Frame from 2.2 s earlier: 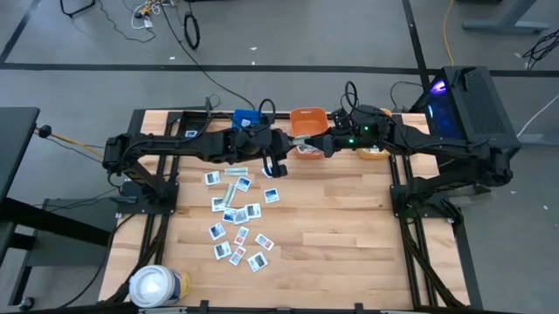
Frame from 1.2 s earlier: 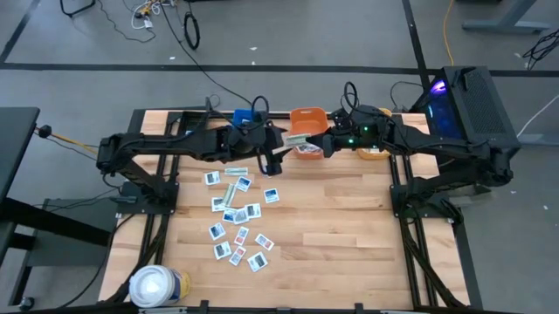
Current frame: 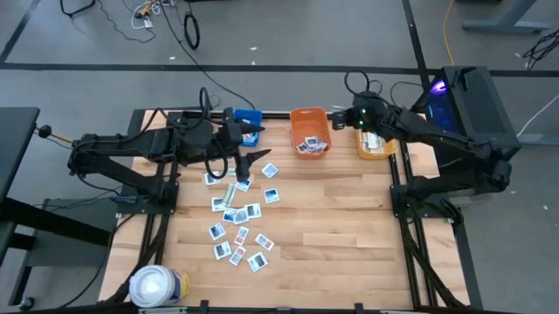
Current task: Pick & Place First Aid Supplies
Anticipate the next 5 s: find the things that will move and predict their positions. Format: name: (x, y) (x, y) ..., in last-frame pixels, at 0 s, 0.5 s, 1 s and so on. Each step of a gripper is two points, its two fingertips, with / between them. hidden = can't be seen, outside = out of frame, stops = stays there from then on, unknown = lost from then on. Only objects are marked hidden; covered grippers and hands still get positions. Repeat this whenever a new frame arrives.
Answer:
long wrapped adhesive bandage: (338, 118) hidden hidden hidden hidden hidden hidden hidden (370, 137) stops
robot's left gripper: (265, 128)/(271, 149) (265, 128)/(271, 149) (264, 127)/(271, 148) (264, 127)/(271, 148) (263, 126)/(270, 147) (263, 126)/(270, 146) (264, 127)/(271, 148) (265, 134)/(270, 155) (253, 156)/(255, 175) (248, 164)/(250, 184) (253, 183)/(254, 201)
robot's right gripper: (342, 112)/(342, 112) (369, 120)/(369, 120) (379, 130)/(379, 130) (377, 132)/(377, 132) (375, 130)/(378, 130) (367, 131)/(381, 131) (346, 133)/(360, 130) (316, 155)/(324, 146) (314, 177)/(319, 164) stops

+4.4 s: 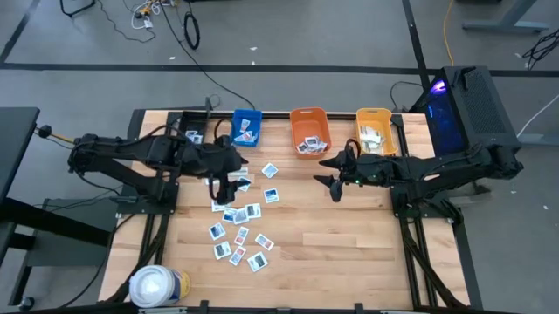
robot's left gripper: (248, 162)/(250, 182) (254, 182)/(255, 200) (237, 175)/(240, 192) (228, 177)/(232, 192) (230, 182)/(233, 197) (230, 196)/(231, 211) (232, 204)/(231, 220) (239, 207)/(239, 223) (239, 212)/(240, 229) (242, 201)/(244, 219) (242, 199)/(244, 218)
robot's right gripper: (313, 176)/(319, 163) (314, 177)/(319, 164) (312, 180)/(317, 166) (312, 180)/(317, 167) (312, 180)/(317, 167) (312, 179)/(317, 167) (303, 185)/(307, 172) stops

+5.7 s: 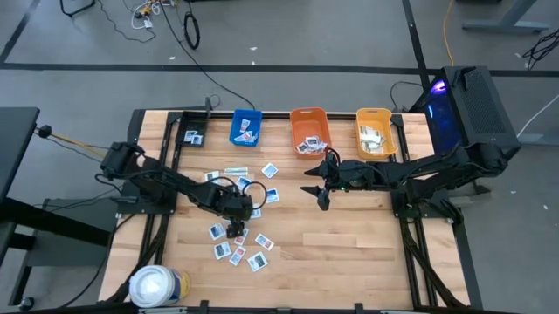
white packet with grey print: hidden hidden hidden hidden hidden hidden hidden (281, 122) (288, 120) (295, 120) (307, 113)
robot's left gripper: (242, 206)/(244, 224) (242, 208)/(244, 223) (242, 212)/(244, 223) (243, 213)/(244, 223) (249, 199)/(249, 209) (264, 165)/(265, 176) (274, 139)/(275, 150) (281, 122)/(282, 133) (287, 114)/(289, 125) (298, 114)/(299, 124) (307, 109)/(309, 118)
robot's right gripper: (301, 188)/(304, 174) (301, 188)/(304, 174) (301, 188)/(304, 174) (301, 188)/(304, 174) (298, 187)/(302, 174) (306, 178)/(307, 164) (330, 160)/(331, 146) (331, 158)/(333, 144) stops

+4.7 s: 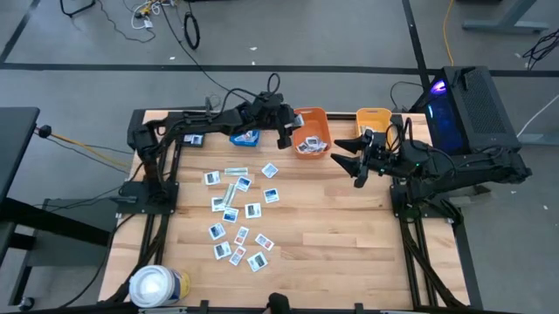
white packet with grey print: (297, 121) (309, 111) (311, 110) (307, 122) (311, 137) (311, 139) (307, 143) stops
robot's left gripper: (299, 117)/(300, 126) (311, 101)/(314, 111) (311, 110)/(313, 119) (306, 119)/(309, 127) (310, 133)/(312, 141) (310, 132)/(312, 141) (307, 129)/(311, 143) (295, 130)/(298, 146) (277, 146)/(278, 164) (256, 166)/(257, 184) (236, 195)/(235, 214)
robot's right gripper: (331, 154)/(334, 142) (331, 154)/(334, 142) (331, 155)/(334, 143) (331, 156)/(334, 143) (331, 156)/(334, 144) (331, 158)/(333, 146) (331, 158)/(333, 145) (330, 159)/(333, 147) (326, 163)/(328, 151) (320, 166)/(323, 155) (311, 172)/(315, 161)

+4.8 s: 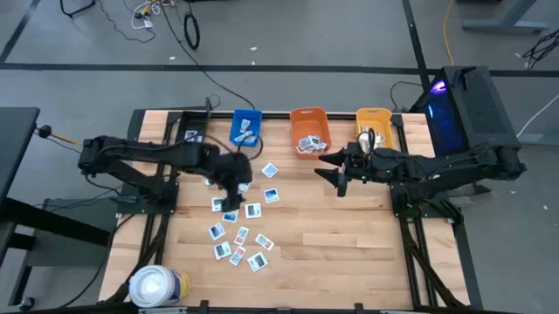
robot's left gripper: (246, 183)/(246, 201) (224, 202)/(223, 221) (214, 220)/(212, 239) (215, 249)/(214, 268) (214, 259)/(218, 276) (217, 254)/(220, 274) (229, 268)/(224, 289) (233, 255)/(230, 278) (226, 240)/(227, 264) (221, 242)/(225, 265) (219, 243)/(223, 266)
robot's right gripper: (315, 169)/(319, 158) (308, 173)/(313, 162) (308, 173)/(312, 161) (308, 175)/(312, 163) (309, 188)/(310, 174) stops

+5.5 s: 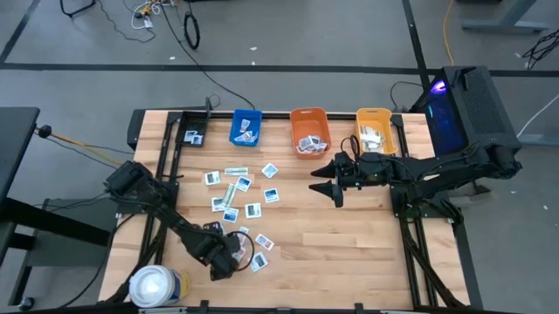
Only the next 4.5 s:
white packet with dark label: hidden hidden hidden hidden hidden hidden hidden (252, 191) (257, 173) (265, 143)
robot's left gripper: (220, 243)/(224, 264) (221, 244)/(223, 260) (222, 245)/(223, 257) (222, 245)/(223, 256) (222, 247)/(223, 255) (224, 243)/(225, 251) (236, 216)/(237, 224) (248, 200)/(249, 208) (258, 171)/(260, 179) (263, 138)/(266, 146)
robot's right gripper: (309, 186)/(311, 175) (309, 186)/(311, 174) (309, 187)/(311, 175) (309, 187)/(311, 174) (309, 187)/(311, 174) (309, 187)/(310, 174) (314, 185)/(314, 176) (335, 176)/(335, 175) (353, 174)/(353, 174) (374, 163)/(374, 163)

